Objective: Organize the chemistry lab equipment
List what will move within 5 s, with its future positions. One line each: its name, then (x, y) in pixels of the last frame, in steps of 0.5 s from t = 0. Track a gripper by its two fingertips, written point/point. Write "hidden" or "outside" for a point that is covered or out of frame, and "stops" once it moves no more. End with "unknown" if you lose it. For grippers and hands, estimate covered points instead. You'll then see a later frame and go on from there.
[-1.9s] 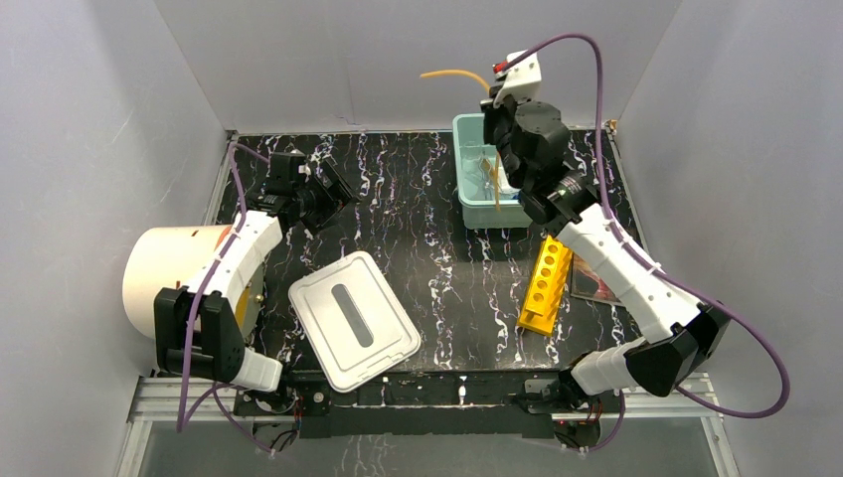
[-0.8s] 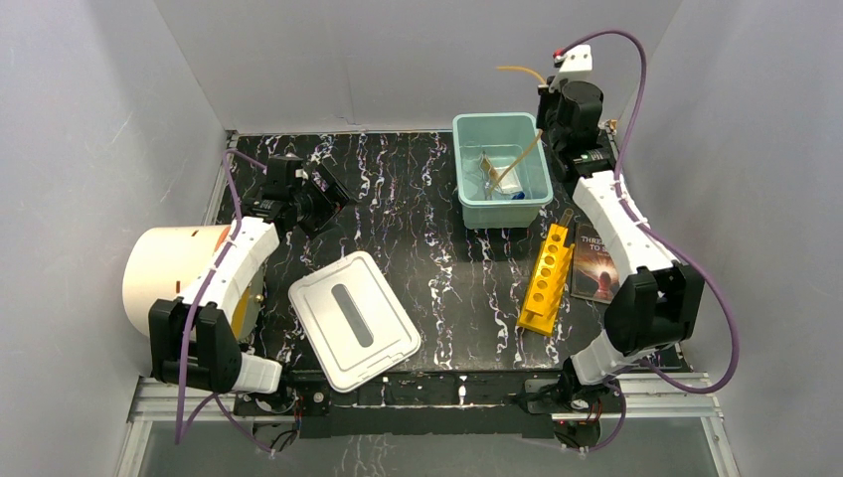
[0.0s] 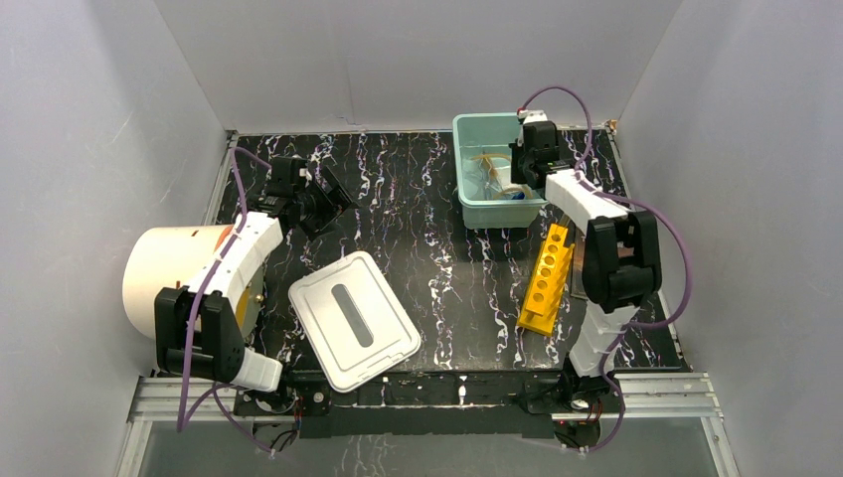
white bin lid: (354, 320) (354, 320) (354, 320) (354, 320) (354, 320) (354, 320) (355, 320) (361, 316) (375, 286) (379, 266) (379, 248)
robot's left gripper: (337, 225)/(360, 205) (339, 221)/(362, 201) (339, 222)/(363, 202) (340, 220)/(364, 201) (335, 227)/(358, 206) (298, 231)/(323, 207) (290, 227)/(315, 203) (293, 224)/(319, 201) (299, 245)/(325, 222) (325, 278)/(346, 261) (344, 269)/(354, 260)
robot's right gripper: (519, 171)/(519, 171) (514, 168)/(522, 168) (505, 160)/(525, 160) (477, 144)/(508, 136) (402, 242)/(426, 225) (392, 285)/(410, 271) (384, 295)/(400, 281) (389, 284)/(393, 280) (405, 260)/(408, 258) (407, 248)/(411, 246) (408, 243)/(412, 242)

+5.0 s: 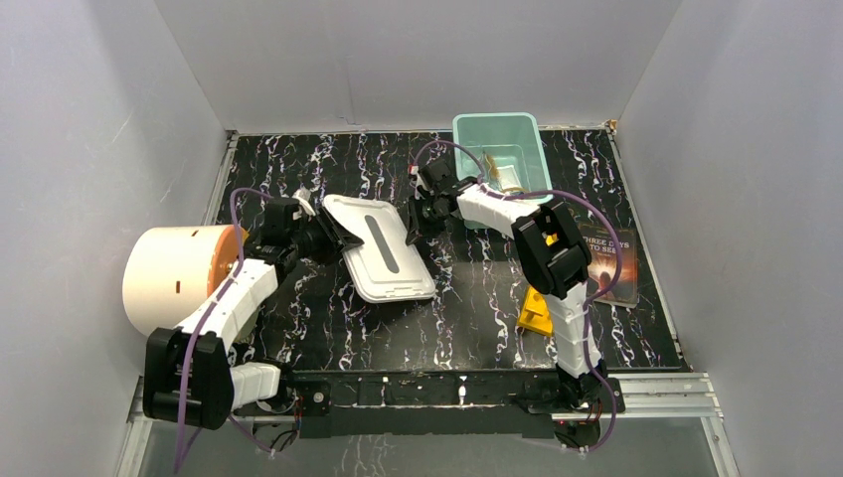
white bin lid: (379, 248) (381, 235) (384, 183) (406, 151) (443, 144) (481, 142) (483, 147) (479, 145) (481, 148) stops
robot's left gripper: (356, 248)/(363, 242) (359, 233)/(361, 231) (361, 176)/(363, 174) (382, 147)/(383, 146) (424, 130)/(425, 128) (457, 140)/(458, 138) (457, 148)/(459, 145) (451, 144)/(453, 141) (447, 167)/(452, 157) stops
robot's right gripper: (408, 242)/(412, 242) (405, 238)/(419, 237) (437, 147)/(457, 153) (448, 144)/(467, 154) (498, 135)/(520, 147) (528, 143)/(552, 151) (530, 156)/(552, 161) (527, 152)/(551, 156) (528, 155)/(550, 159) (530, 157)/(547, 159) (529, 160)/(544, 162)

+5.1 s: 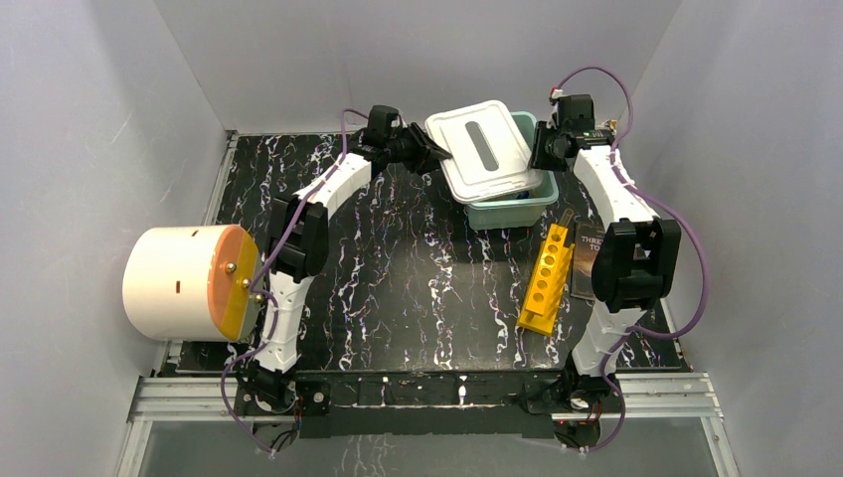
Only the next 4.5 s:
white bin lid: (483, 152) (493, 154) (502, 157) (511, 157) stops
robot's left gripper: (448, 163)/(452, 157) (456, 164)/(460, 159) (456, 170)/(464, 159) (455, 173)/(466, 159) (456, 184)/(469, 168) (455, 186)/(469, 173) (452, 176)/(466, 164) (395, 188)/(427, 178) (336, 194)/(374, 184) (288, 196)/(332, 187)
robot's right gripper: (530, 163)/(543, 165) (543, 169)/(552, 170) (551, 173)/(560, 174) (556, 176)/(567, 177) (556, 184)/(568, 186) (552, 186)/(570, 189) (530, 165)/(557, 171) (523, 169)/(550, 174) (550, 154)/(583, 160) (579, 211)/(626, 221)

